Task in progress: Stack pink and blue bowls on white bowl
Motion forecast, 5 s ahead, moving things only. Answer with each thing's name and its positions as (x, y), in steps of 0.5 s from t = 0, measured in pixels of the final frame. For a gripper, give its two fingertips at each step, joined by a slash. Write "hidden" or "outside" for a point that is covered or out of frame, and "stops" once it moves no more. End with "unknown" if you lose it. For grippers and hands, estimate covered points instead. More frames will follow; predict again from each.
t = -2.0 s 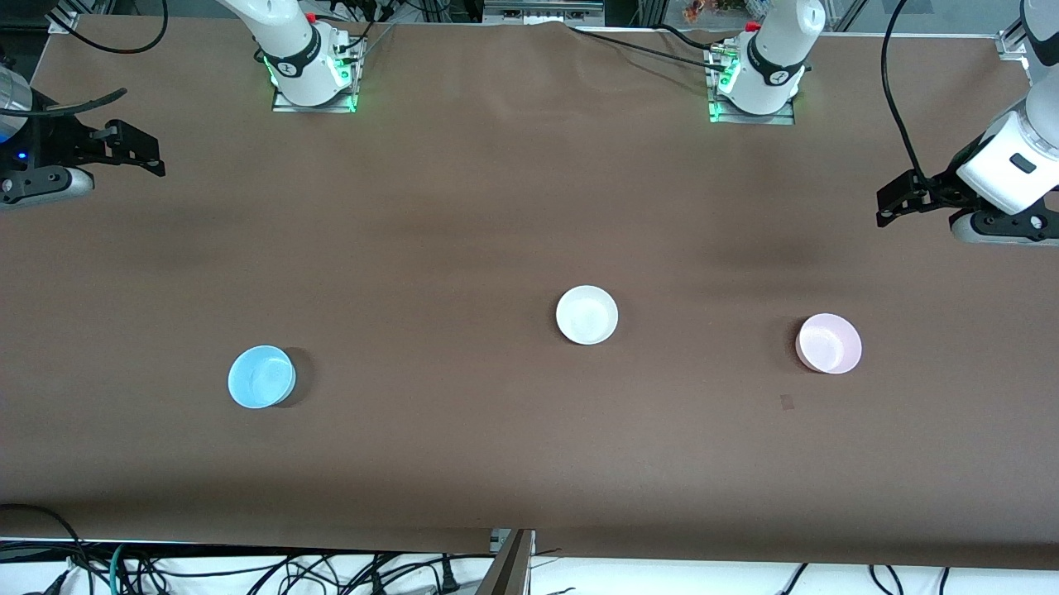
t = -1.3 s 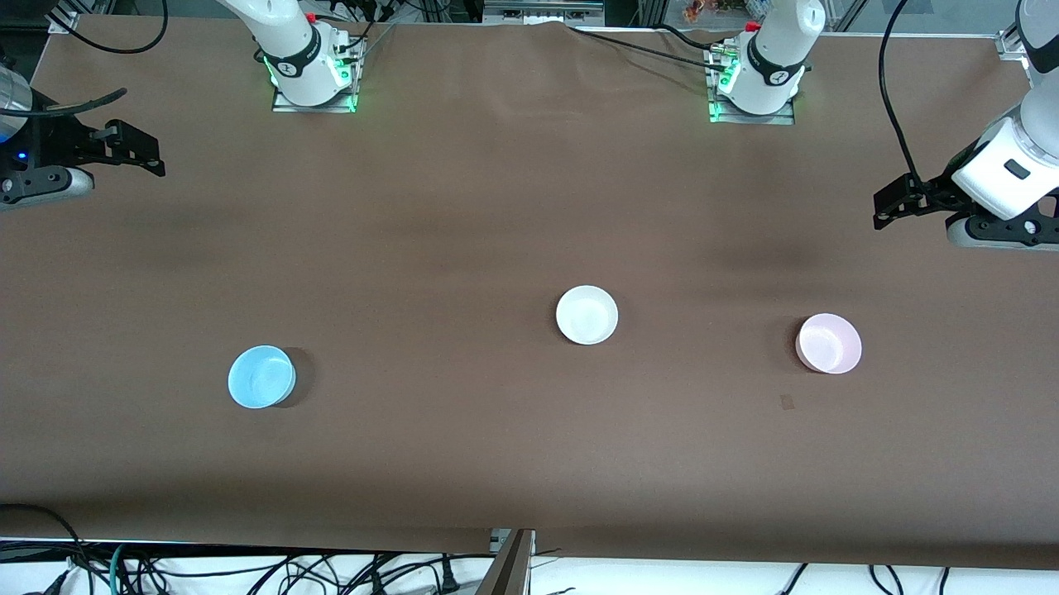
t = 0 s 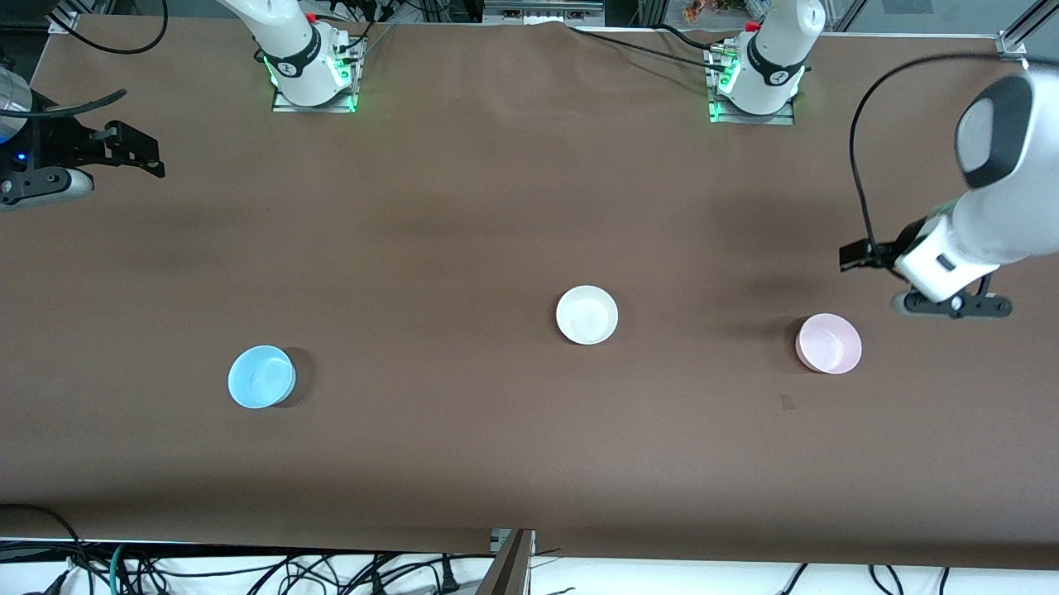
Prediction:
pink bowl: (829, 344) (829, 344) (829, 344) (829, 344) (832, 349) (810, 337) (740, 320) (646, 305) (599, 304) (590, 311) (589, 314)
robot's left gripper: (845, 267)/(903, 269) (874, 324)/(929, 336) (842, 354)/(889, 368) (843, 356)/(869, 364) (855, 360)/(858, 361) (840, 350)/(842, 350) (763, 327)/(765, 328) (657, 302)/(658, 302) (620, 307)/(622, 307) (617, 317)/(619, 317) (616, 317)/(618, 317)
robot's right gripper: (94, 183)/(159, 172) (93, 184)/(158, 172) (93, 184)/(158, 172) (92, 184)/(158, 172) (91, 184)/(157, 173) (86, 186)/(148, 177) (93, 210)/(154, 201) (126, 232)/(182, 224) (155, 267)/(208, 258) (192, 315)/(240, 305) (192, 352)/(239, 345)

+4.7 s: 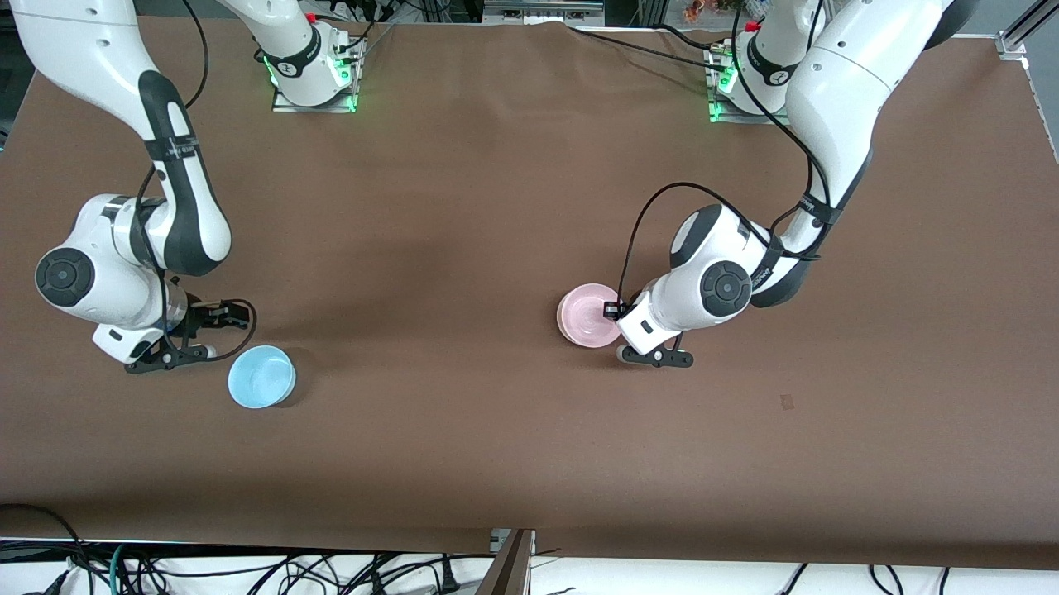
blue bowl: (261, 377) (261, 377) (261, 377) (270, 376) (304, 371) (397, 331) (512, 291) (557, 284) (581, 297) (586, 301) (585, 305)
robot's left gripper: (618, 318)/(620, 318) (613, 315)/(615, 315) (609, 315)/(623, 316) (658, 287)/(706, 290) (788, 274)/(845, 276) (844, 260)/(908, 260) (890, 222)/(956, 216) (878, 212)/(946, 208) stops
robot's right gripper: (193, 332)/(240, 324) (198, 363)/(244, 358) (214, 371)/(252, 369) (240, 374)/(243, 374) (276, 367)/(278, 367) (370, 321)/(371, 321) (490, 275)/(492, 275) (532, 271)/(533, 272) (560, 288)/(562, 289) stops

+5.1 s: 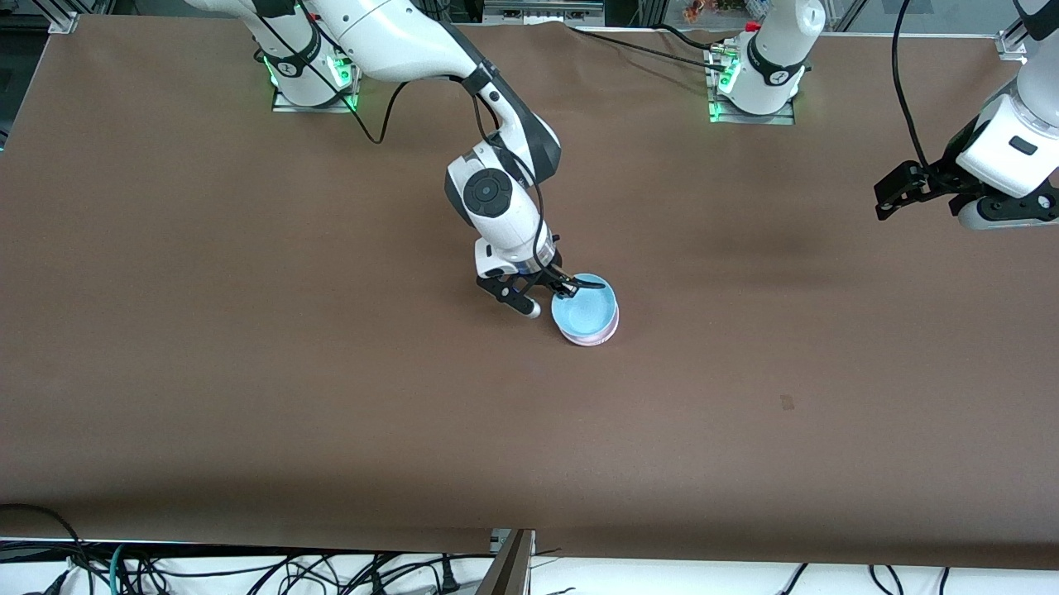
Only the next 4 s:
robot's right gripper: (561, 294)/(562, 294) (563, 298)/(564, 299) (562, 302)/(563, 302) (559, 301)/(571, 308) (531, 286)/(568, 310) (385, 243)/(438, 261) (276, 204)/(333, 217) (225, 204)/(284, 218) (161, 192)/(222, 192)

